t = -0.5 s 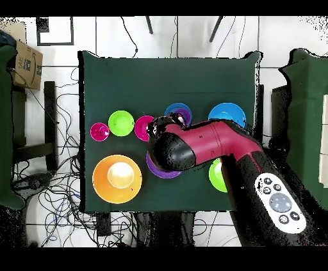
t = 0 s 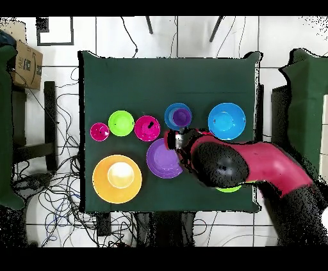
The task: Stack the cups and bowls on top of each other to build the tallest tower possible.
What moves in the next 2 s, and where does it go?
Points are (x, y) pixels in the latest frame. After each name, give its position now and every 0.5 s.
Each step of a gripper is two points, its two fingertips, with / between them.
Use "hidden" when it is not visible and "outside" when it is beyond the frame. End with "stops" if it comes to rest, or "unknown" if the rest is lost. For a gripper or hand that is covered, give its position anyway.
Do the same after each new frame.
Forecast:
gripper: (170, 127)/(181, 126) (194, 163)/(206, 161) (179, 191)/(190, 186) (176, 195)/(186, 188) (175, 197)/(185, 189)

